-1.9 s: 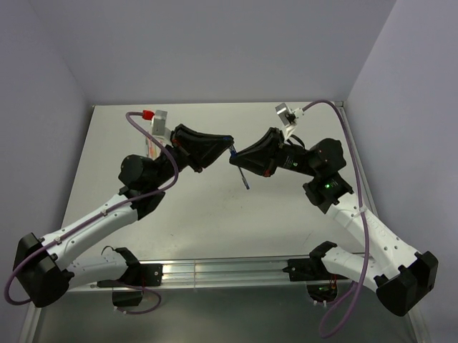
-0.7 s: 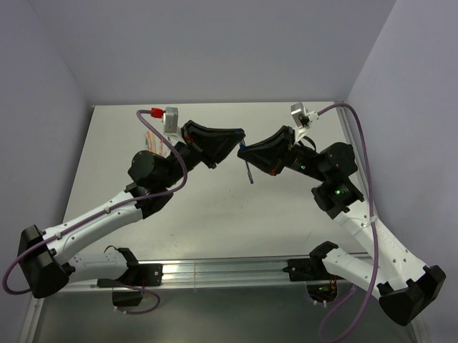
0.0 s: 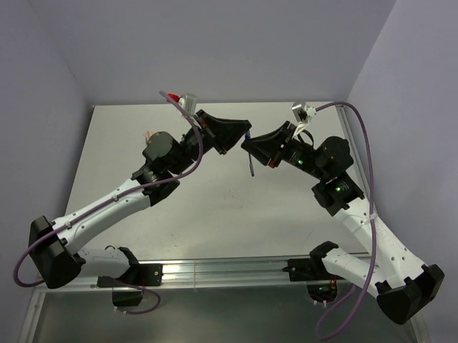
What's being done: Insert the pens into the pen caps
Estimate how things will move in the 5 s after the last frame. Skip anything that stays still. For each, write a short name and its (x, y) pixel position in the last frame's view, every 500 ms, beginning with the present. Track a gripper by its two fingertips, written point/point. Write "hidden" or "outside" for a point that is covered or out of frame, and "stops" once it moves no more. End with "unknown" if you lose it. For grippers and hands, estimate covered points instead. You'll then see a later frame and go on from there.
blue capped pen: (250, 152) (244, 143) (244, 137) (242, 149) (238, 154) stops
robot's left gripper: (248, 122)/(249, 123) (247, 117)/(249, 118) (244, 109)/(246, 109) (241, 139)/(242, 138) (238, 138)/(240, 137) (231, 141)/(236, 140) (193, 117)/(199, 115) (168, 133)/(173, 131) (167, 131)/(172, 129) (165, 134)/(170, 133) (166, 138)/(170, 137)
robot's right gripper: (241, 143)/(243, 141) (244, 147)/(251, 143) (257, 152)/(268, 151) (259, 152)/(270, 152) (257, 153)/(269, 153) (256, 154)/(268, 154) (252, 154)/(264, 154) (248, 156)/(260, 156) (247, 158)/(258, 158) stops

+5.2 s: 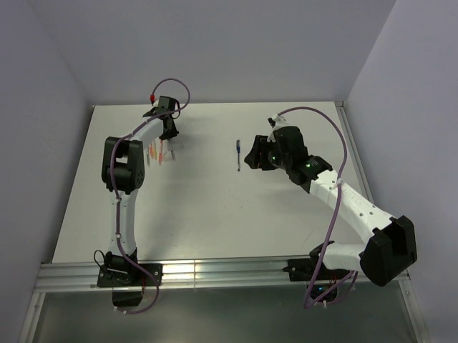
white and purple pen: (171, 147) (173, 144) (175, 141) (177, 139) (193, 144) (209, 148) (211, 148) (214, 148) (215, 147) (221, 150) (228, 155)
robot's left gripper: (167, 138)/(170, 137) (168, 138)/(169, 137) (170, 137)/(171, 137) (173, 126)/(174, 126) (189, 130)/(190, 129) (207, 132)/(209, 131) (210, 132)/(211, 131) (213, 130)/(214, 130) (212, 129)/(214, 129) (199, 128)/(212, 124) (182, 126)/(190, 124)
robot's right gripper: (245, 159)/(256, 159) (245, 160)/(255, 160) (244, 160)/(255, 159) (234, 154)/(245, 153) (212, 150)/(221, 150) (203, 145)/(213, 146) (203, 145)/(211, 146) (203, 148)/(208, 148) (207, 152)/(207, 152) (211, 154)/(212, 154) (222, 164)/(223, 165)

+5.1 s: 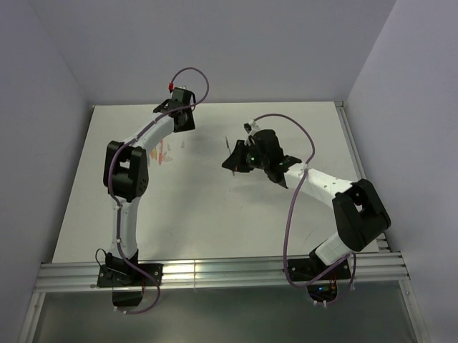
robot's left gripper: (182, 129)/(189, 127) (174, 130)/(183, 129) (182, 140)/(191, 140) (181, 142)/(190, 142) (177, 136)/(185, 135) (169, 136)/(177, 135) (170, 138)/(178, 137) (170, 141)/(178, 140) stops

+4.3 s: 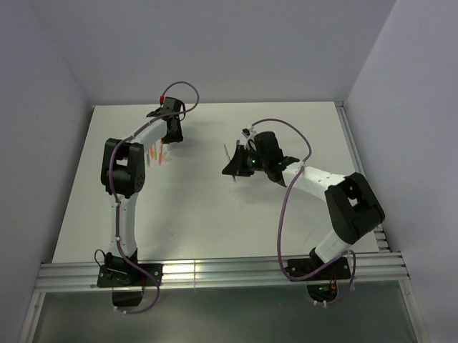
white and purple pen: (230, 164) (229, 164) (229, 164) (229, 165) (229, 165) (229, 165) (228, 165) (225, 156) stops
translucent pen cap: (169, 147) (169, 147) (169, 147) (169, 147) (170, 148) (173, 149) (180, 147) (196, 129) (214, 128) stops
robot's left gripper: (169, 143)/(176, 142) (169, 144)/(176, 143) (169, 146)/(176, 145) (170, 147)/(175, 146) (170, 148)/(175, 147) (173, 149)/(175, 149) (179, 150)/(180, 149) (196, 116)/(197, 115) (213, 127)/(214, 127) stops
robot's right gripper: (223, 172)/(224, 172) (223, 173)/(224, 173) (223, 173)/(224, 173) (223, 174)/(224, 174) (223, 174)/(224, 174) (223, 174)/(224, 174) (223, 176)/(223, 176) (217, 166)/(217, 166) (211, 167)/(212, 167) (212, 166)/(213, 166) (215, 165)/(216, 165)

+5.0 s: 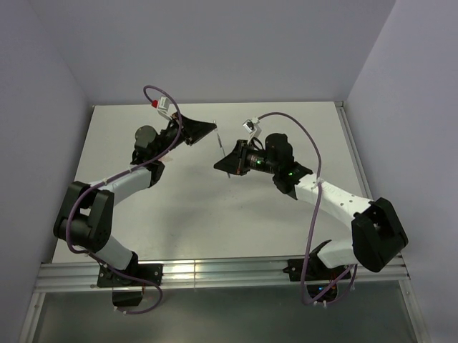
white and purple pen: (223, 154) (224, 153) (226, 153) (228, 153) (231, 152) (233, 152) (235, 155) (237, 158) (238, 160) stops
translucent pen cap: (216, 126) (218, 127) (220, 129) (223, 130) (227, 130) (230, 129) (233, 131) (235, 134) (237, 137) stops
robot's left gripper: (215, 125)/(215, 125) (218, 127)/(218, 127) (219, 128)/(219, 128) (222, 130)/(223, 130) (227, 129)/(227, 129) (230, 130)/(230, 130) (234, 131)/(235, 131) (235, 135)/(235, 135) (239, 138)/(239, 139) (238, 140)/(239, 141) (238, 142)/(238, 143)
robot's right gripper: (215, 165)/(215, 165) (216, 165)/(217, 165) (217, 164)/(218, 164) (219, 163)/(220, 163) (221, 160)/(221, 159) (222, 160)/(223, 160) (224, 162)/(225, 161) (225, 165)/(226, 164) (226, 168)/(227, 167) stops

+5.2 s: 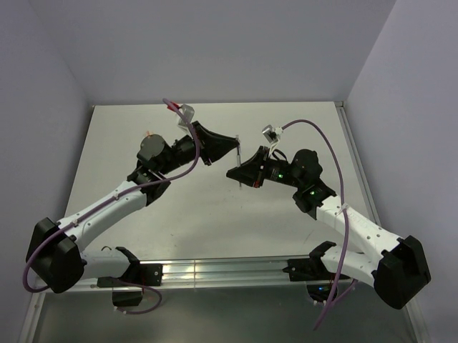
robot's left gripper: (238, 142)/(238, 143) (235, 140)/(237, 141) (226, 140)/(231, 145) (221, 121)/(225, 131) (230, 127)/(233, 136) (236, 136)/(237, 139) (237, 138)/(237, 138) (237, 139)/(237, 140) (239, 141)/(239, 142) (243, 136)/(244, 137) (246, 132)/(247, 133)
robot's right gripper: (227, 172)/(227, 171) (227, 171)/(227, 171) (227, 167)/(228, 166) (224, 169)/(224, 168) (220, 171)/(220, 170) (220, 171)/(220, 171) (220, 171)/(220, 170) (220, 174)/(220, 173) (223, 177)/(222, 176) (227, 168)/(227, 167) (231, 163)/(231, 162)

